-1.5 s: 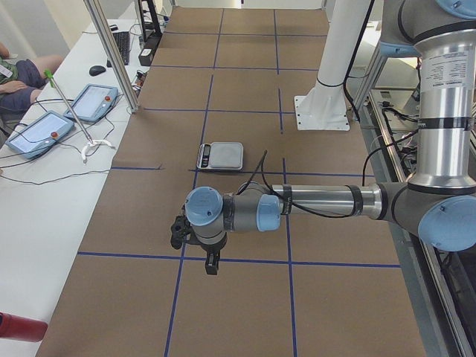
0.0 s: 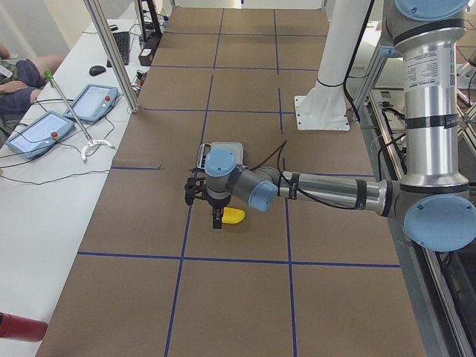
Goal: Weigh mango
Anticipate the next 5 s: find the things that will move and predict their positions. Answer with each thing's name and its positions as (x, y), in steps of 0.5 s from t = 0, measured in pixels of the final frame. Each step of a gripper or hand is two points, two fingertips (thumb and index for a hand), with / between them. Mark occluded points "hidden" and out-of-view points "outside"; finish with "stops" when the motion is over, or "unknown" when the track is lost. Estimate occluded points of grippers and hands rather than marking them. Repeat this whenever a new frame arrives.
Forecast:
yellow mango: (229, 216) (229, 216) (229, 216) (228, 212) (224, 189) (221, 170) (221, 162) (220, 154) stops
black robot gripper: (217, 228)/(219, 218) (225, 227)/(227, 213) (224, 226)/(226, 211) (222, 220)/(224, 208) (218, 198)/(220, 186) (215, 178)/(216, 167) (215, 170)/(216, 159) (216, 161)/(216, 151) (214, 159)/(216, 149) (208, 177)/(210, 167) (199, 208)/(203, 200)

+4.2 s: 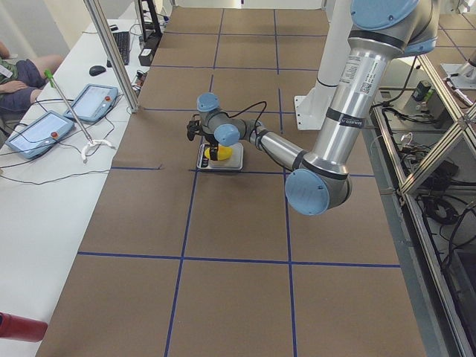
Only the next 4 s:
black robot gripper: (213, 160)/(215, 149) (204, 191)/(207, 182) (195, 222)/(199, 215) (185, 253)/(191, 248) (190, 260)/(194, 254) (195, 264)/(197, 257) stops
human hand on the left: (23, 83)/(27, 87) (23, 83)/(27, 87) (23, 83)/(27, 87) (23, 83)/(27, 87) (23, 83)/(27, 87) (23, 83)/(27, 86) (22, 80)/(26, 83) (21, 77)/(25, 80) (20, 74)/(24, 77)

